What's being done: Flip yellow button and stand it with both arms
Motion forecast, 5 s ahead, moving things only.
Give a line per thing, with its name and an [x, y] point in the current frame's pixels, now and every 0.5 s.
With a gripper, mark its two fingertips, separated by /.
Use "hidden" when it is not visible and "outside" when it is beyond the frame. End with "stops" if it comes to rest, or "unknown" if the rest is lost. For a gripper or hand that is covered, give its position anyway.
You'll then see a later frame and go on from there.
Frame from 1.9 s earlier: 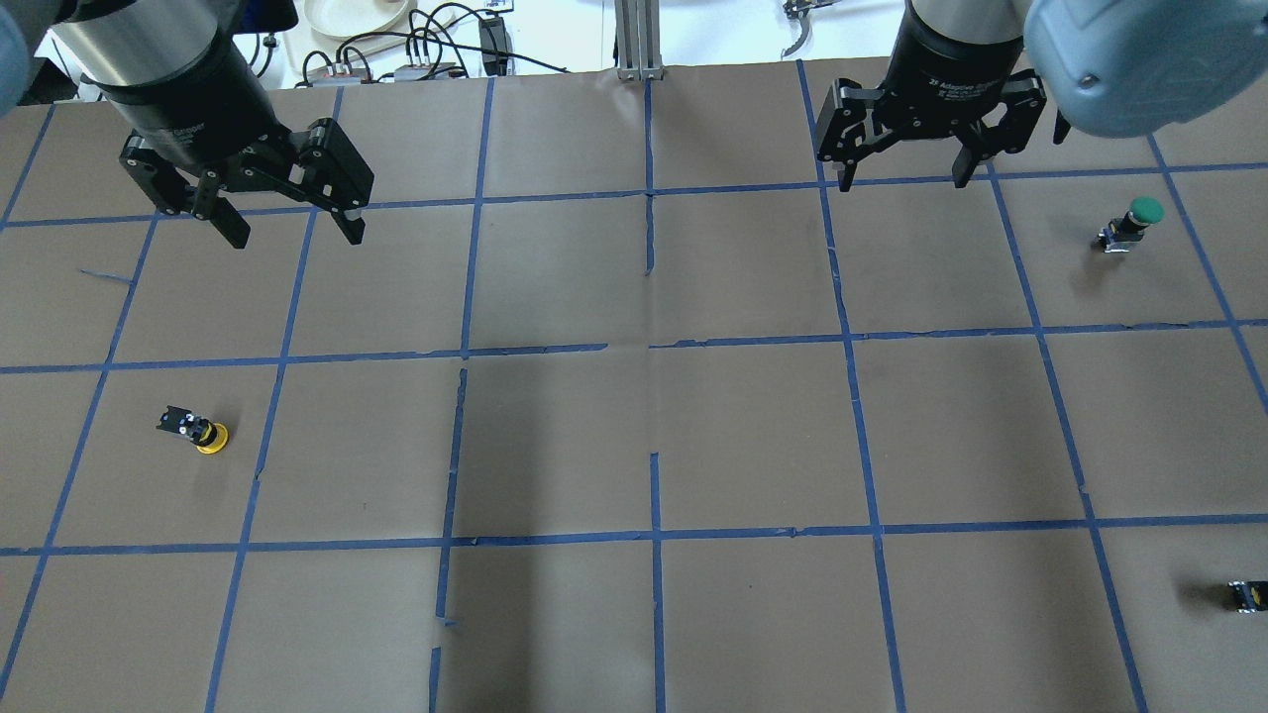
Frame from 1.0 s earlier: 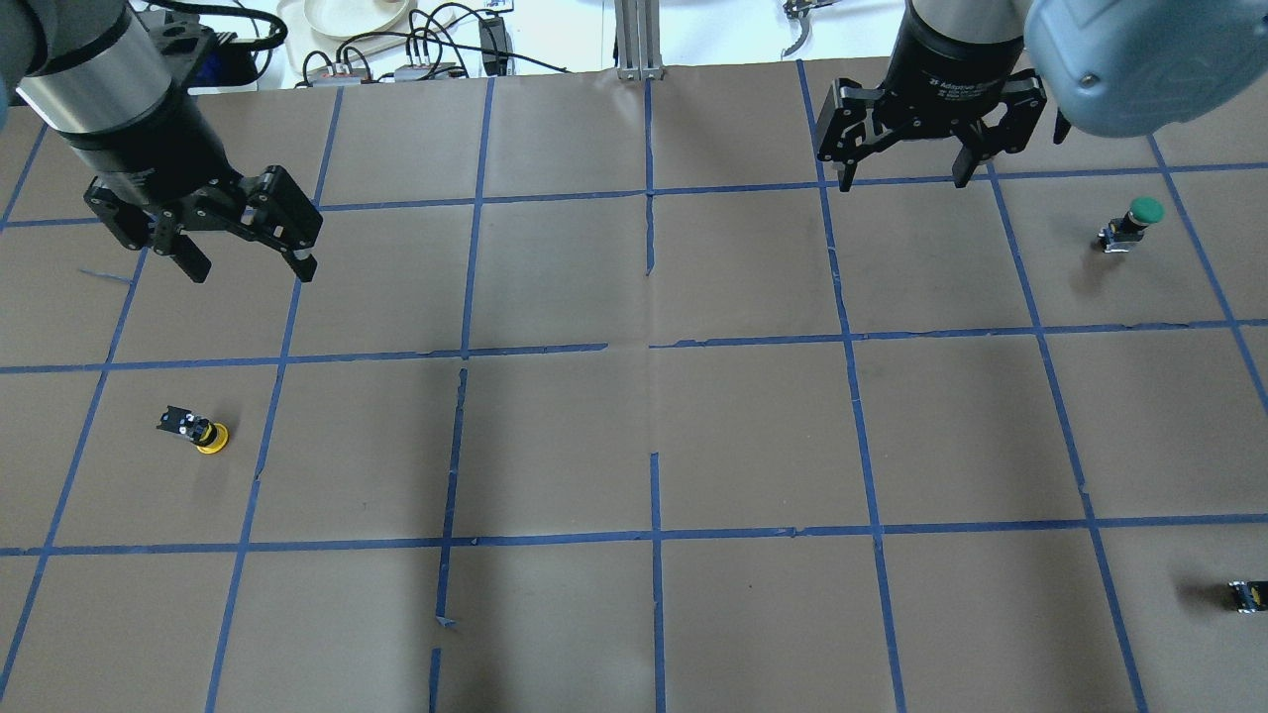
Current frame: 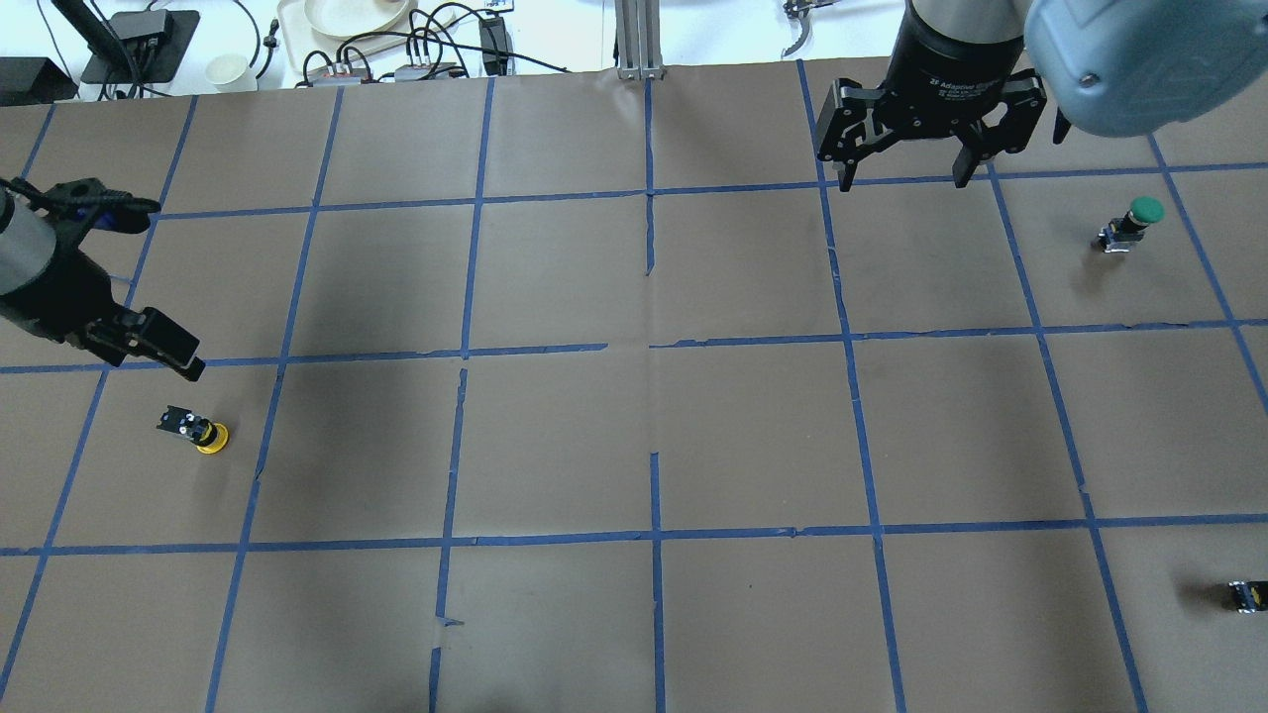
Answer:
yellow push button: [194, 428] [194, 428] [194, 428] [194, 428] [199, 425] [239, 401] [280, 377] [360, 346] [501, 274] [626, 199] [668, 172]
robot's left gripper: [124, 357]/[196, 370] [121, 389]/[187, 408] [134, 414]/[193, 430] [146, 422]/[203, 431] [162, 428]/[203, 434] [170, 419]/[198, 423] [213, 377]/[237, 381] [353, 353]/[368, 346] [515, 281]/[523, 261] [628, 222]/[632, 190] [657, 206]/[657, 169]
robot's right gripper: [848, 182]/[953, 179] [848, 182]/[953, 179] [848, 182]/[953, 179] [848, 182]/[953, 179] [848, 182]/[953, 179] [848, 183]/[953, 180] [852, 183]/[958, 180] [888, 190]/[998, 192] [949, 216]/[1054, 243] [933, 242]/[1022, 287] [866, 195]/[926, 277]

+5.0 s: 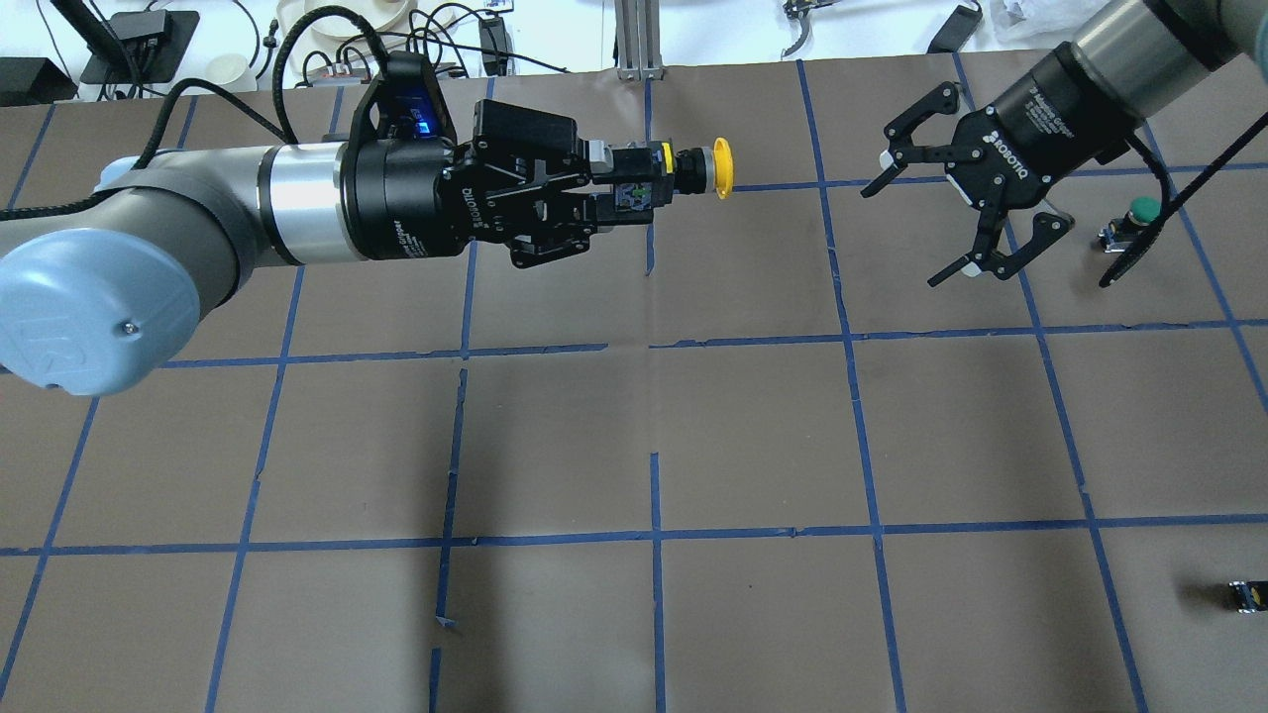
yellow push button: [668, 172] [668, 165] [668, 160] [668, 158] [668, 155] [668, 155] [668, 151] [703, 157] [788, 210] [884, 275] [978, 313]
robot's left gripper: [656, 206]/[657, 169] [658, 198]/[657, 159] [658, 191]/[657, 151] [659, 188]/[657, 147] [659, 188]/[657, 147] [659, 188]/[657, 147] [658, 193]/[655, 142] [640, 207]/[634, 121] [567, 223]/[580, 153] [475, 281]/[521, 250] [325, 259]/[400, 251]
robot's right gripper: [867, 196]/[927, 277] [799, 127]/[827, 228] [716, 150]/[740, 256] [705, 132]/[726, 240] [705, 119]/[725, 228] [699, 130]/[711, 204] [697, 134]/[706, 185] [725, 136]/[734, 186] [816, 186]/[829, 232] [906, 250]/[923, 288] [992, 287]/[1017, 316]

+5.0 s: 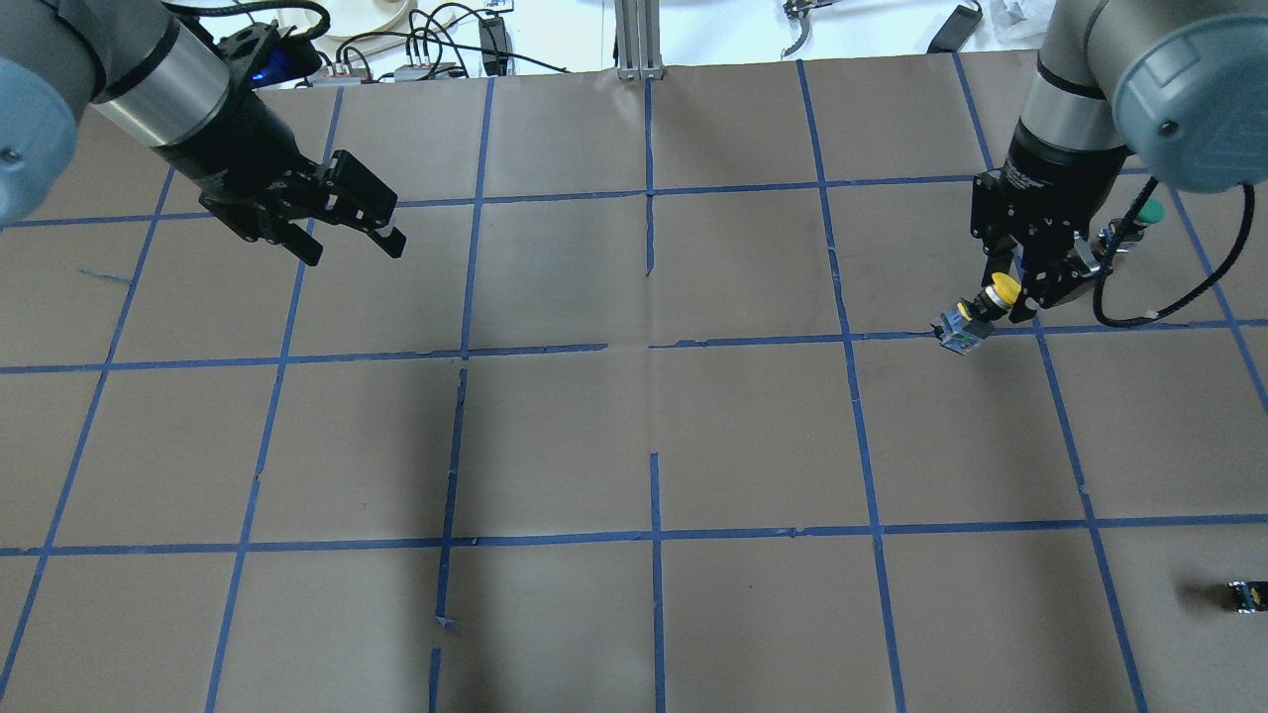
yellow push button: [977, 313] [1064, 322] [1104, 356] hidden hidden hidden [1224, 408] stops
robot's left gripper: [327, 259]/[402, 251] [249, 235]/[342, 238] [236, 243]/[334, 249] [235, 242]/[334, 248] [234, 241]/[334, 248] [234, 241]/[334, 247] [234, 240]/[333, 246] stops
robot's right gripper: [991, 287]/[1015, 316] [1087, 290]/[1113, 314] [1133, 342]/[1157, 368] [1184, 367]/[1208, 395] [1230, 371]/[1255, 400] [1234, 349]/outside [1228, 325]/outside [1265, 278]/outside [1216, 227]/outside [1049, 178]/[1168, 202] [873, 181]/[986, 195]

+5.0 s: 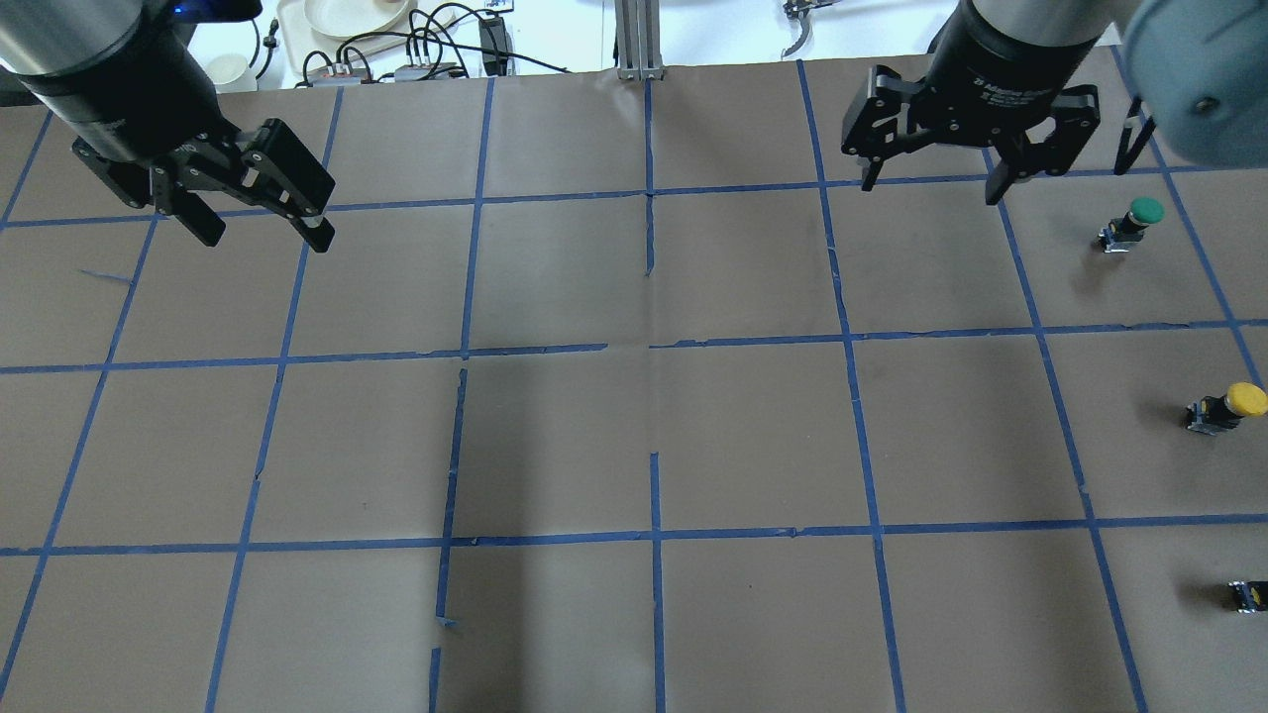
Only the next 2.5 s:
robot's right gripper: [875, 181]/[988, 195] [829, 189]/[940, 195] [849, 187]/[959, 173] [852, 191]/[961, 175] [845, 193]/[953, 180] [845, 196]/[954, 184]

